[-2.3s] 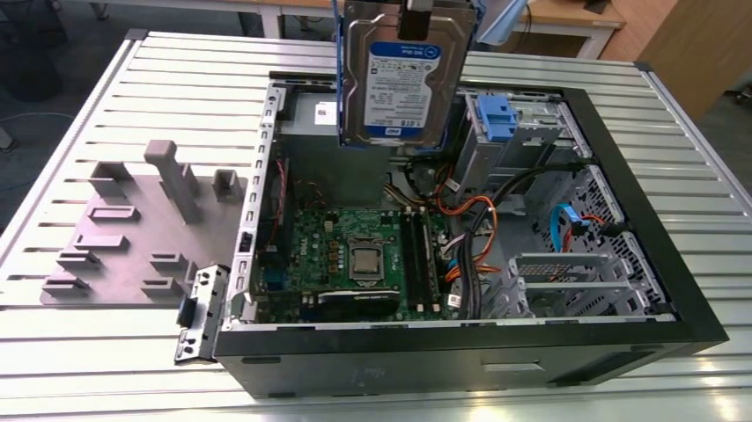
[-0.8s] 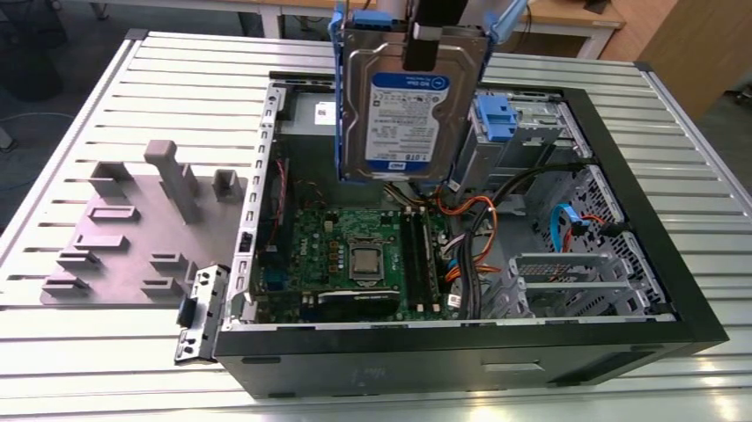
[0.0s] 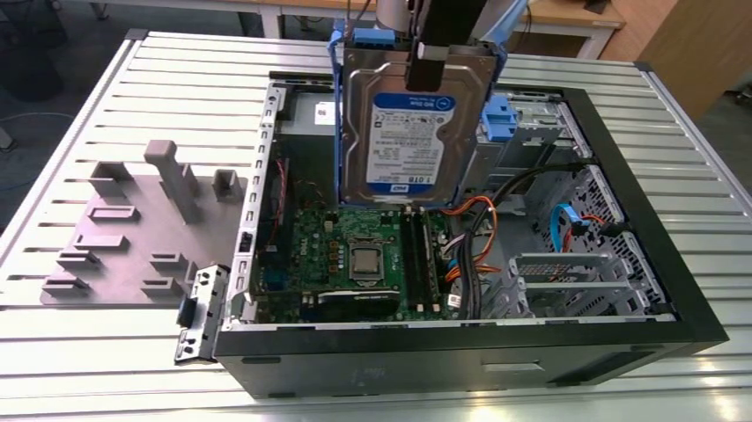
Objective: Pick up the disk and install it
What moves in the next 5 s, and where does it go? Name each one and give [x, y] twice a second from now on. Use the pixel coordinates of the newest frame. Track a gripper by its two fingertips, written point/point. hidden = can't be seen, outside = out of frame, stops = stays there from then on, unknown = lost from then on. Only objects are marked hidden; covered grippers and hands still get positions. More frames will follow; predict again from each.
hard disk in blue caddy: [415, 121] [418, 134] [419, 148] [419, 150] [419, 146] [420, 144] [422, 147] [432, 152] [445, 156] [470, 159] [493, 161]
gripper: [418, 69]/[421, 87] [420, 81]/[424, 101] [422, 93]/[427, 113] [423, 95]/[427, 115] [422, 90]/[426, 111] [422, 92]/[426, 113] [426, 96]/[430, 117] [433, 100]/[437, 122] [451, 104]/[457, 126] [477, 107]/[485, 128] [503, 108]/[512, 130]

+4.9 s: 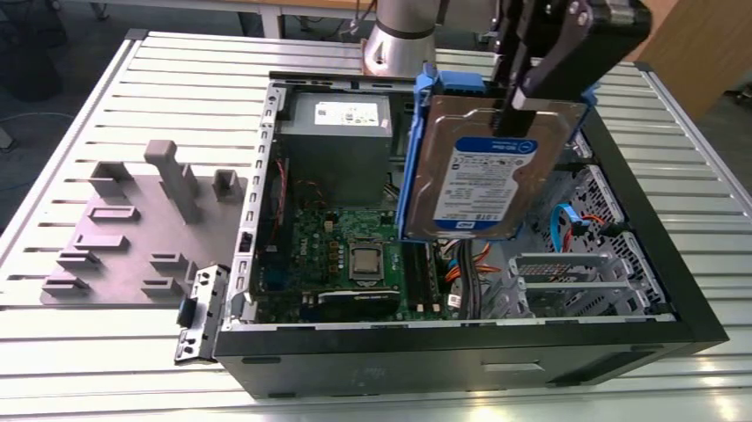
hard disk in blue caddy: [489, 161] [510, 162] [527, 164] [538, 167] [547, 172] [558, 185] [571, 196] [576, 198] [580, 197] [594, 199] [606, 200]
gripper: [498, 108]/[507, 130] [522, 110]/[533, 131] [543, 111]/[555, 133] [552, 114]/[564, 135] [560, 124]/[573, 146] [572, 137]/[585, 160] [586, 147]/[601, 172] [593, 150]/[608, 175] [594, 149]/[609, 174] [608, 150]/[623, 176] [628, 152]/[644, 177]

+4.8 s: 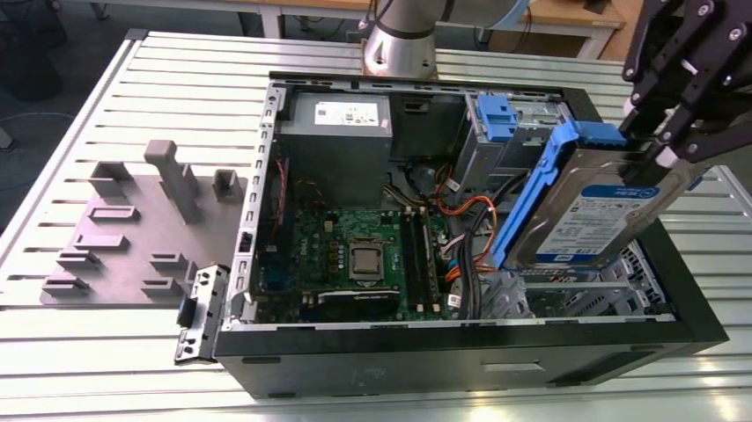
hard disk in blue caddy: [599, 199] [615, 200] [625, 200] [626, 200] [625, 201] [624, 203] [626, 206] [625, 209] [623, 213] [620, 217] [616, 223]
gripper: [620, 151]/[636, 177] [639, 152]/[656, 178] [650, 153]/[668, 178] [650, 153]/[668, 178] [648, 154]/[665, 179] [646, 157]/[662, 182] [649, 160]/[665, 185] [650, 165]/[666, 190] [648, 169]/[664, 194] [644, 174]/[659, 199] [638, 181]/[652, 206]

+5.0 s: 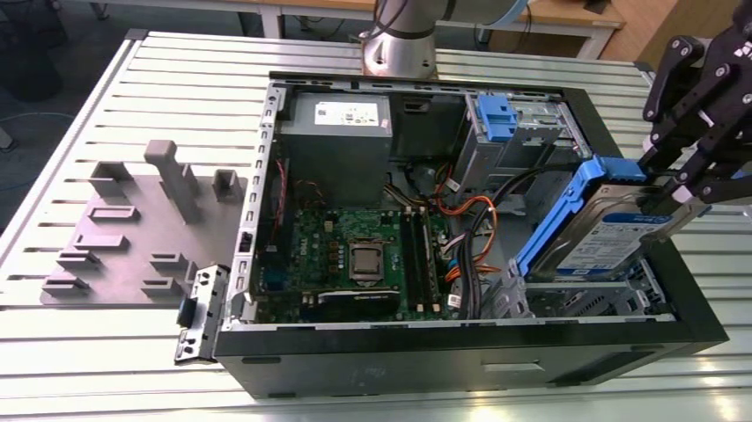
hard disk in blue caddy: [616, 223] [611, 229] [605, 234] [600, 240] [596, 245] [591, 249] [586, 252] [583, 256] [579, 261] [575, 264] [572, 267]
gripper: [638, 181]/[652, 206] [631, 189]/[645, 214] [624, 197]/[638, 222] [618, 204]/[631, 229] [613, 211]/[625, 236] [607, 218]/[619, 242] [602, 225]/[613, 249] [597, 231]/[608, 255] [592, 236]/[603, 260] [587, 242]/[597, 265] [581, 248]/[590, 271]

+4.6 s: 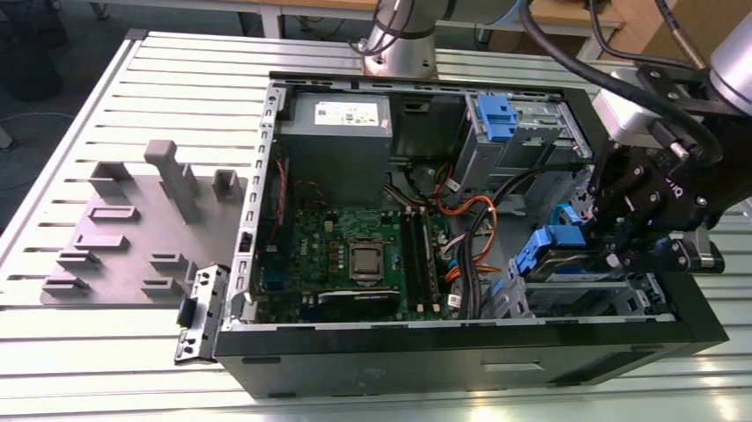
hard disk in blue caddy: [575, 265] [572, 268] [570, 270] [564, 278] stops

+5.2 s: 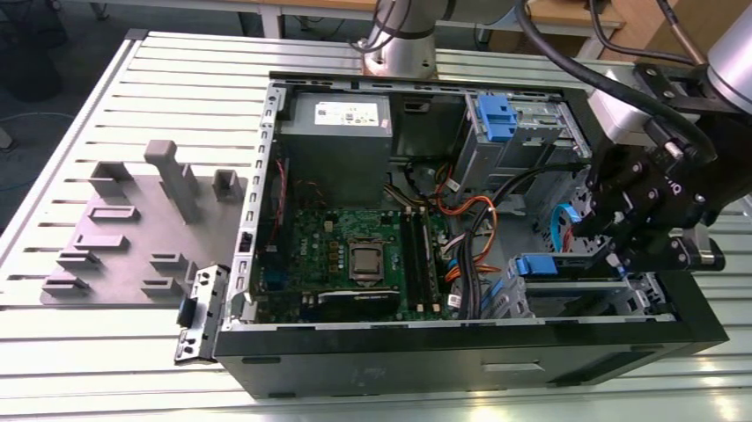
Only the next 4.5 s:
gripper: [586, 235]/[599, 265] [584, 231]/[597, 260] [582, 225]/[594, 254] [580, 219]/[592, 247] [582, 215]/[594, 244] [580, 214]/[592, 242] [582, 216]/[594, 243] stops

